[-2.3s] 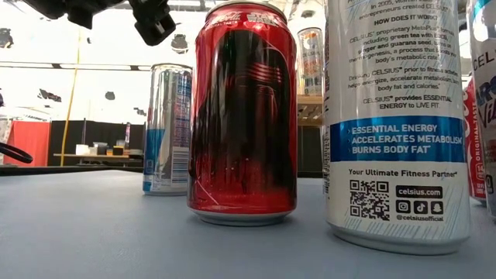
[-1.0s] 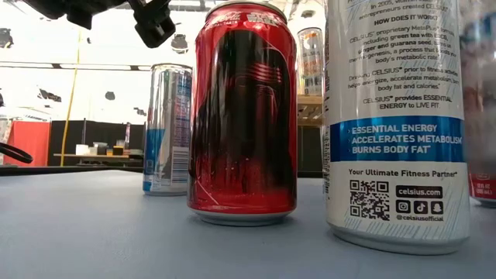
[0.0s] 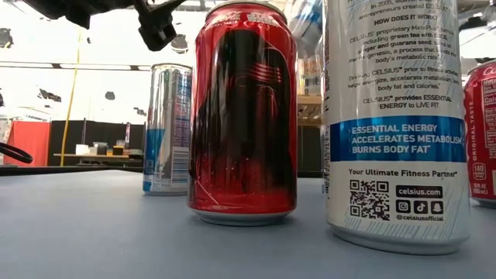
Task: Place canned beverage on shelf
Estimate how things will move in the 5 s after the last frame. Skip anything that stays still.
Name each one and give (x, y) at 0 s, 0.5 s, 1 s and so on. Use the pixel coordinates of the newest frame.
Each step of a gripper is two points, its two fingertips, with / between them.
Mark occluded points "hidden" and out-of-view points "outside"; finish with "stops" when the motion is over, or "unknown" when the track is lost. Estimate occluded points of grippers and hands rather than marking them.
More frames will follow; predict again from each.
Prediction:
robot's left gripper: outside outside (208, 1)/outside (209, 17)/outside outside (254, 8)/(257, 1) (264, 25)/(266, 18) (268, 32)/(268, 27) (267, 31)/(266, 25) (263, 34)/(263, 27) (266, 14)/(265, 1)
robot's right gripper: outside outside (289, 3)/(290, 6) (288, 35)/(287, 36) (288, 18)/(285, 20) (287, 16)/(285, 18) (288, 16)/(284, 18) (284, 13)/(281, 15) (280, 9)/(277, 12) outside/(279, 2) outside

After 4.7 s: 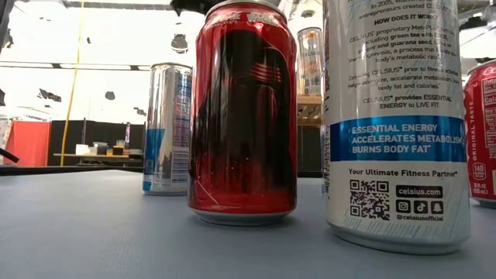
robot's left gripper: (267, 18)/(266, 6) (261, 18)/(262, 4) (271, 43)/(274, 30) (277, 61)/(279, 48) (282, 69)/(286, 58) (282, 70)/(286, 59) (282, 72)/(286, 61) (283, 75)/(288, 64) (283, 77)/(288, 63) (284, 76)/(287, 60) (285, 71)/(289, 58)

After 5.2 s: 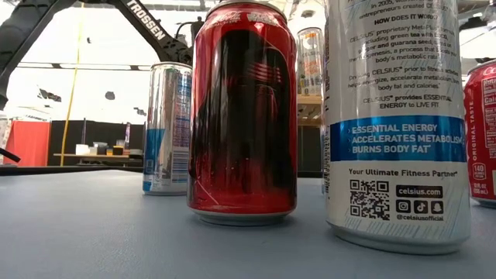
robot's left gripper: (286, 74)/(291, 61) (284, 75)/(290, 64) (286, 74)/(292, 63) (287, 76)/(292, 64) (287, 77)/(292, 66) (287, 78)/(292, 67) (287, 78)/(292, 67) (280, 79)/(285, 67) (271, 80)/(275, 70) stops
robot's right gripper: outside outside (281, 6)/(282, 10) (270, 38)/(270, 39) (271, 39)/(272, 41) (270, 56)/(270, 58) (272, 58)/(271, 60) (274, 60)/(274, 61) (279, 61)/(279, 62) (283, 60)/(283, 61) (279, 57)/(280, 59)

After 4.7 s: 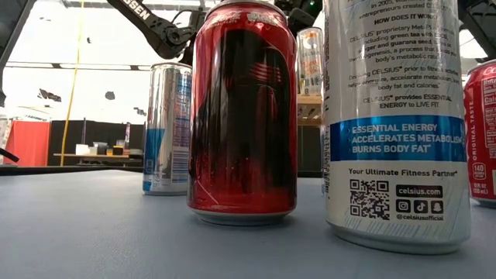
robot's left gripper: (270, 81)/(275, 72) (270, 82)/(276, 72) (272, 79)/(277, 67) (272, 80)/(284, 77) (265, 83)/(279, 80) (250, 76)/(262, 78) (245, 76)/(253, 75) stops
robot's right gripper: (282, 59)/(282, 61) (278, 54)/(278, 56) (292, 33)/(294, 34) (306, 11)/(309, 13) (311, 15)/(314, 18) (311, 23)/(313, 26) (323, 36)/(325, 38) (329, 49)/(331, 51) (331, 57)/(332, 58) (327, 58)/(328, 59) (326, 57)/(326, 59)

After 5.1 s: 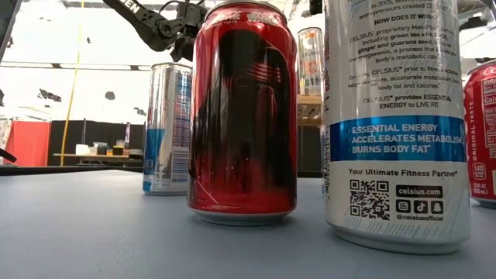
robot's right gripper: (325, 57)/(325, 58) (323, 56)/(324, 58) (328, 57)/(328, 58) (323, 58)/(324, 60) (322, 58)/(322, 59) (327, 60)/(328, 61) (326, 62)/(326, 63) (320, 71)/(320, 72) (319, 71)/(319, 73) (322, 66)/(323, 67) (344, 45)/(346, 47)

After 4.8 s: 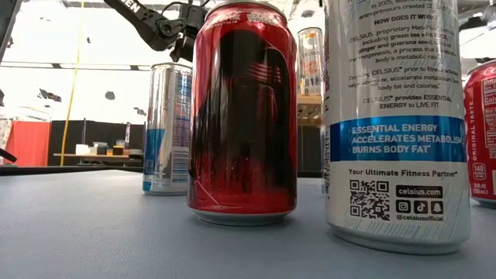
robot's left gripper: (253, 77)/(258, 74) (253, 78)/(258, 75) (252, 78)/(258, 75) (252, 79)/(258, 76) (252, 79)/(258, 76) (252, 79)/(258, 76) (252, 79)/(258, 76) (250, 67)/(255, 64) (219, 5)/outside outside outside
robot's right gripper: (335, 51)/(336, 52) (357, 67)/(359, 68) (356, 67)/(358, 68) (348, 62)/(350, 63) (370, 57)/(372, 59) (379, 68)/(381, 71) (364, 73)/(366, 75) (367, 65)/(368, 67) (374, 43)/(375, 45) (372, 48)/(372, 52) (370, 46)/(369, 51)

